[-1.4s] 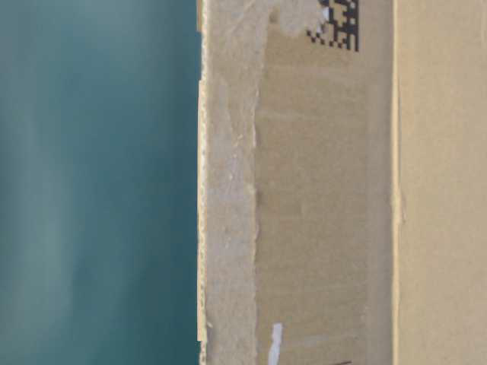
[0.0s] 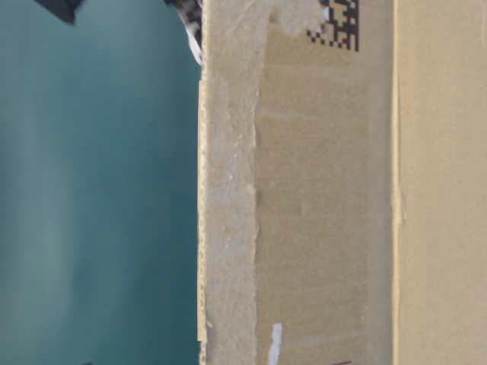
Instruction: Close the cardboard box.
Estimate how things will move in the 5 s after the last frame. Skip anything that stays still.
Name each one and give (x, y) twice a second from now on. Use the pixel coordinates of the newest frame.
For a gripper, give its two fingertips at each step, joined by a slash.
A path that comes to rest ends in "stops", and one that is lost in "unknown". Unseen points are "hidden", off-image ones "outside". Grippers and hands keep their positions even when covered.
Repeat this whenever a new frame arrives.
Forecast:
cardboard box: (342, 182) (342, 182) (342, 182) (342, 182) (342, 182) (342, 182) (342, 182) (339, 182) (352, 182) (369, 186) (372, 189)
left gripper: outside (278, 255)/(278, 255) (285, 226)/(285, 226) (296, 180)/(296, 180) (303, 154)/(303, 154) (303, 155)/(303, 155) (303, 156)/(303, 156) (303, 157)/(303, 157) (303, 157)/(303, 157) (303, 158)/(301, 156) (258, 159)/(254, 155)
right gripper: (247, 122)/(247, 122) (275, 124)/(275, 124) (285, 125)/(285, 125) (285, 125)/(285, 125) (256, 130)/(256, 130) outside outside (209, 19)/(209, 19) (249, 37)/(244, 39) (312, 50)/(303, 53) (348, 56)/(338, 60)

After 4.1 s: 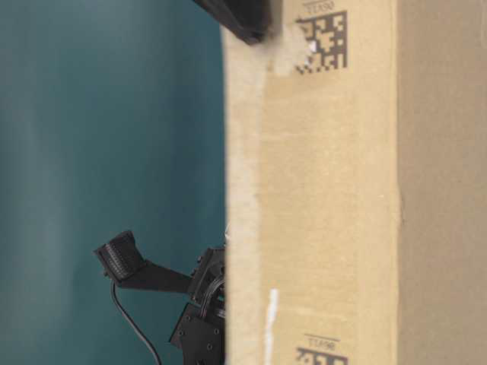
cardboard box: (355, 182) (371, 187) (370, 189) (365, 189) (362, 189) (358, 189) (352, 189) (390, 184) (396, 184) stops
left gripper: (303, 157)/(303, 157) (303, 158)/(301, 156) (240, 159)/(235, 156) (205, 190)/(201, 186) (219, 213)/(215, 209) (234, 219)/(231, 215) (238, 227)/(235, 222) (300, 243)/(297, 239) (319, 252)/(313, 246) (319, 257)/(313, 251) (311, 282)/(302, 276)
right gripper: (258, 40)/(251, 43) (323, 52)/(314, 55) (348, 56)/(338, 60) (348, 56)/(338, 60) (347, 57)/(337, 61) (346, 58)/(336, 61) (346, 58)/(336, 62) (341, 62)/(332, 65) (331, 70)/(322, 74) (327, 73)/(318, 76) (325, 74)/(317, 77)

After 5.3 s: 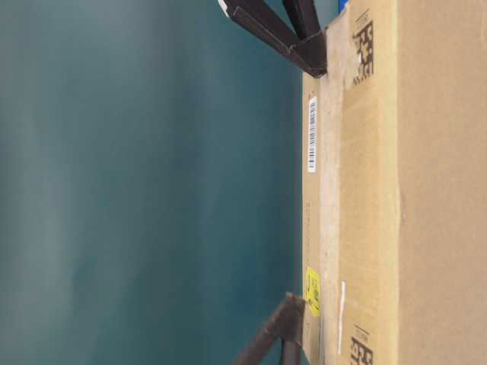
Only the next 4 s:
left gripper: (304, 301)/(294, 295) (329, 319)/(319, 315) stops

